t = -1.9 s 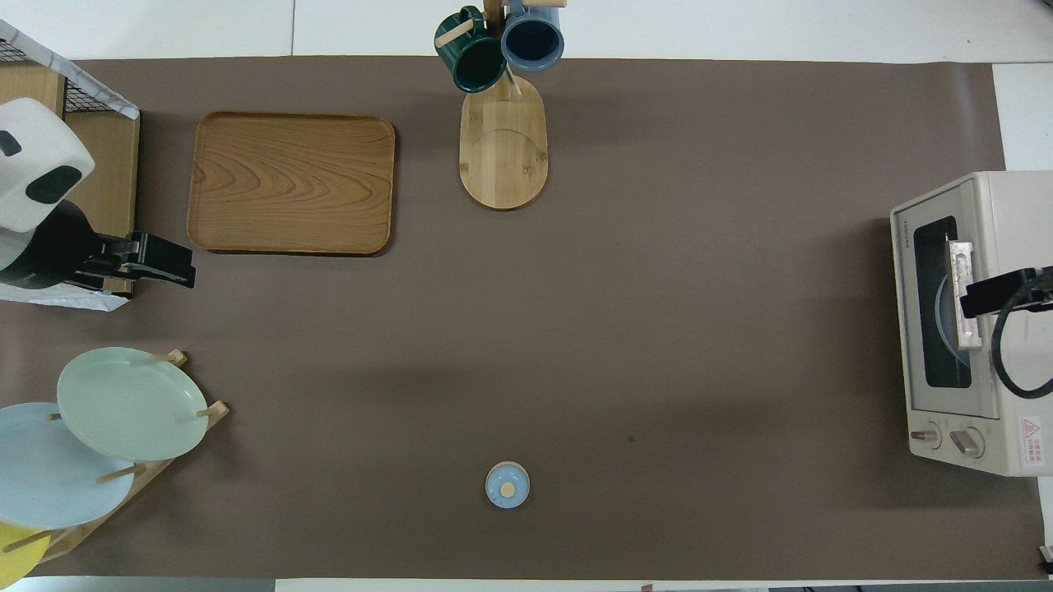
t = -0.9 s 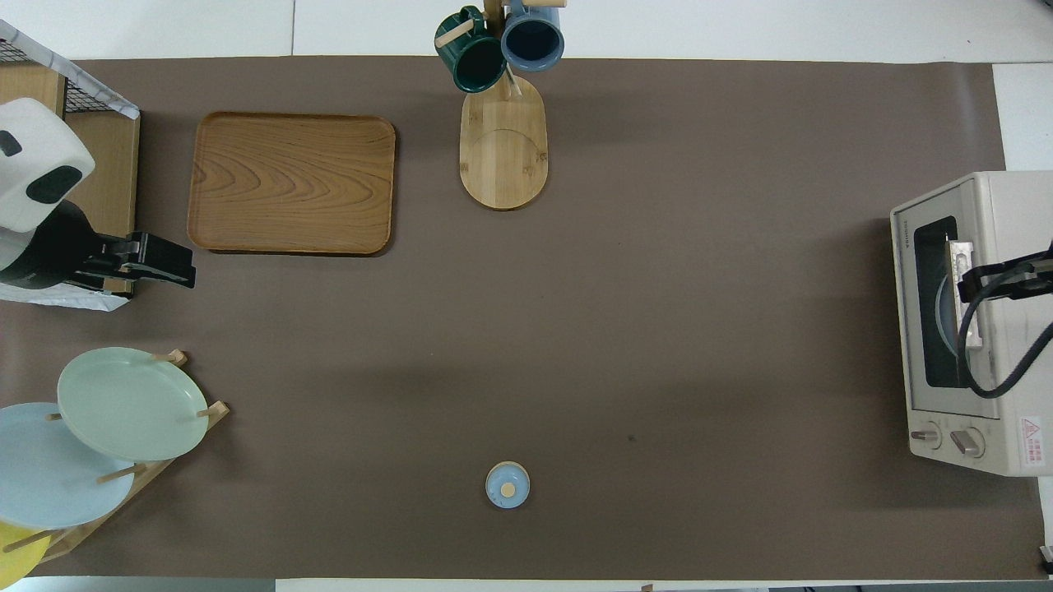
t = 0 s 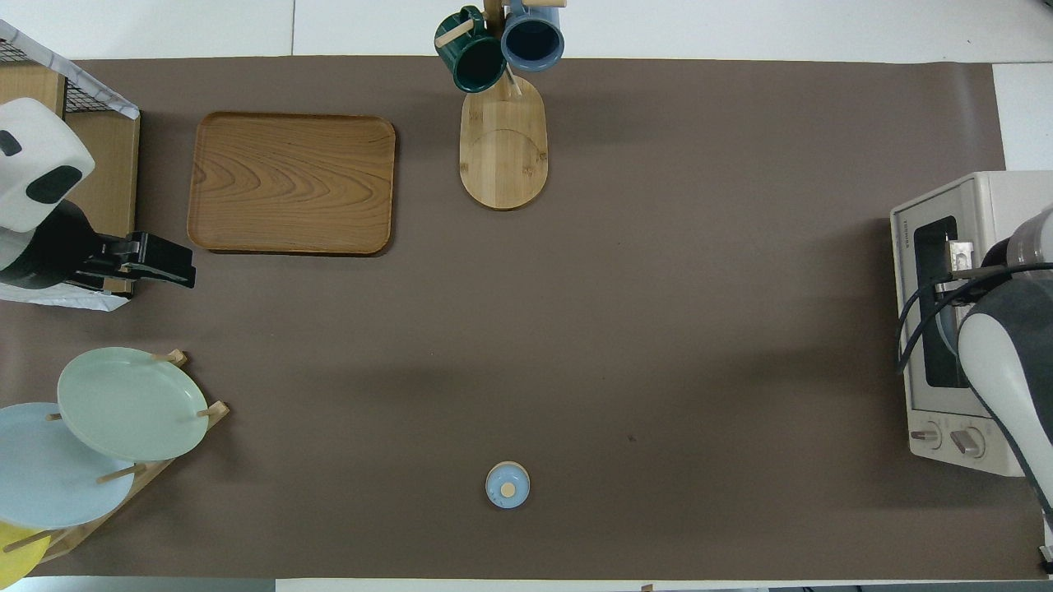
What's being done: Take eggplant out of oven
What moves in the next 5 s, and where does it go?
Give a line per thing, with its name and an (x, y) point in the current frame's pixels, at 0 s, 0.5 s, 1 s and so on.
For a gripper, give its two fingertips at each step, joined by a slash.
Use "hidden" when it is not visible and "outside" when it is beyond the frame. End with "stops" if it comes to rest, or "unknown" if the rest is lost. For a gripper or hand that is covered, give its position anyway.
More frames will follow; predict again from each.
toaster oven door: (944, 301) (944, 301) (941, 301) (909, 301) (873, 304) (857, 308) stops
light blue plate: (984, 312) (984, 312) (984, 312) hidden hidden hidden (951, 312) hidden hidden hidden (934, 309)
robot's right gripper: (960, 296)/(959, 296) (961, 294)/(960, 294) (955, 296)/(954, 296) (901, 296)/(900, 296) (824, 293)/(824, 293) (794, 296)/(793, 296) (782, 297)/(781, 297) (747, 283)/(732, 284) (871, 300)/(841, 301) (883, 312)/(854, 314) (885, 318)/(856, 321)

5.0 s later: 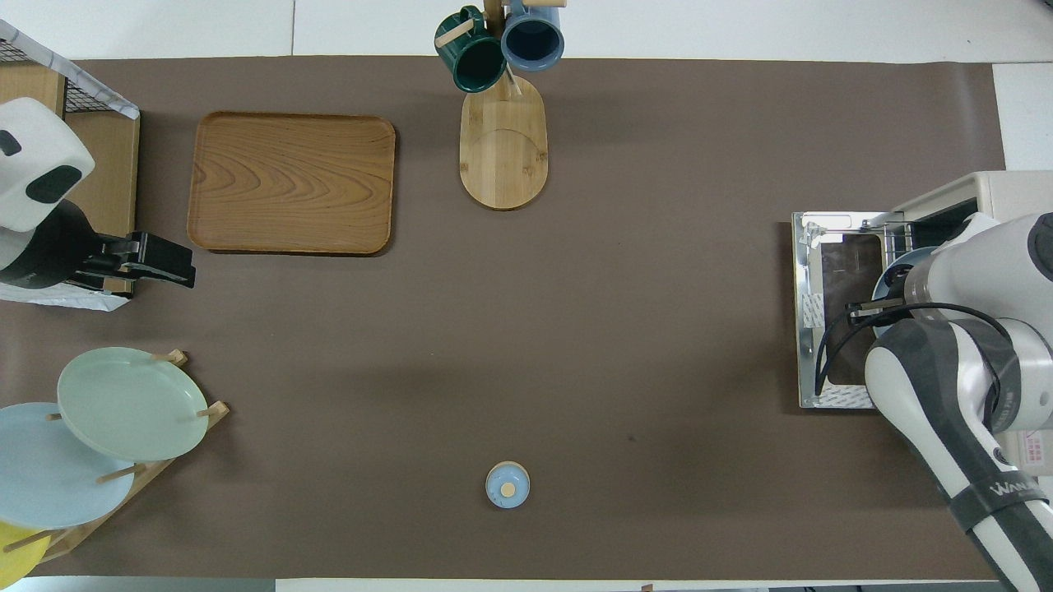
light blue plate: (935, 309) (933, 308) (936, 303) (819, 288) (690, 282) (543, 311) (519, 315) stops
purple eggplant: (926, 314) (925, 313) (928, 308) (828, 283) (714, 270) (570, 303) (548, 306) hidden (536, 317) stops
robot's left gripper: (183, 275)/(97, 277) (183, 275)/(97, 277) (183, 275)/(97, 277) (183, 275)/(97, 276) (183, 275)/(96, 276) (183, 274)/(96, 276) (182, 274)/(95, 276) (187, 269)/(100, 274) (325, 270)/(249, 291) (487, 302)/(420, 316) (565, 325)/(506, 328)
robot's right gripper: (886, 317)/(857, 320) (878, 323)/(861, 325) (881, 324)/(879, 324) (782, 305)/(780, 306) (613, 306)/(611, 306) (492, 323)/(491, 323) (466, 325)/(461, 325) (498, 308)/(459, 311) (673, 269)/(671, 270) (754, 303)/(753, 303) (786, 309)/(784, 309)

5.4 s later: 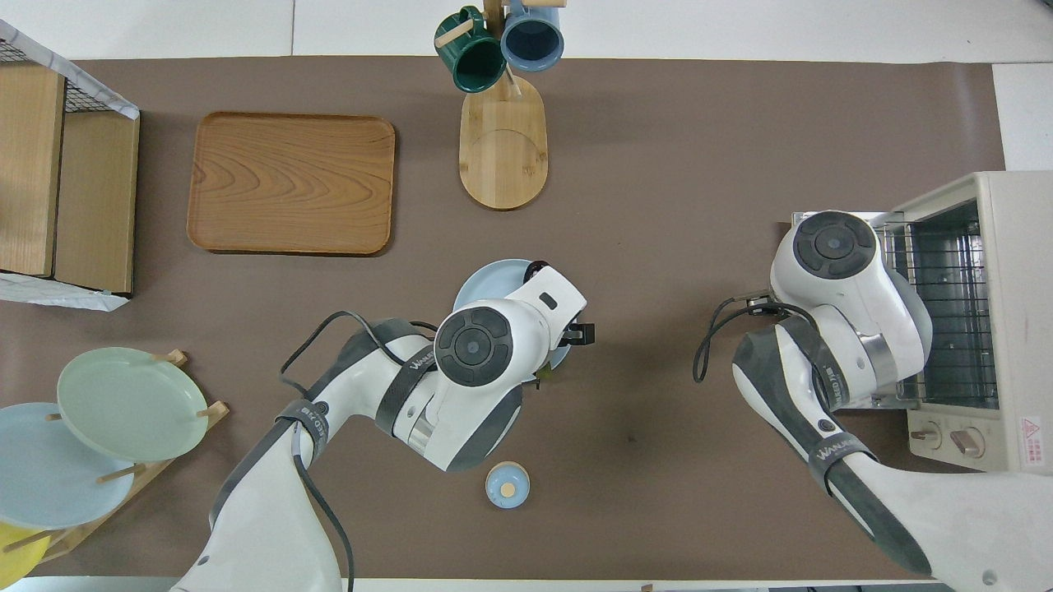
toaster oven door: (852, 309) (859, 307) (904, 302) (937, 301) stops
purple eggplant: (536, 317) (536, 317) (536, 317) (532, 312) (436, 263) (312, 201) (286, 178) (290, 178) (310, 182) stops
robot's left gripper: (574, 328)/(517, 329) (571, 320)/(515, 322) (562, 318)/(521, 319) (550, 314)/(526, 315) (477, 273)/(451, 276) (309, 206)/(284, 208) (303, 179)/(280, 181) (298, 179)/(275, 180) (293, 173)/(237, 174) (235, 170)/(169, 175) (149, 231)/(61, 235)
robot's right gripper: (791, 307)/(788, 308) (818, 299)/(815, 299) (890, 288)/(887, 289) (965, 287)/(959, 288) (948, 274)/(930, 278) (906, 264)/(884, 268) (959, 253)/(879, 266) (994, 256)/(907, 266) (1004, 261)/(915, 271) (1018, 274)/(928, 284) (1018, 282)/(927, 292)

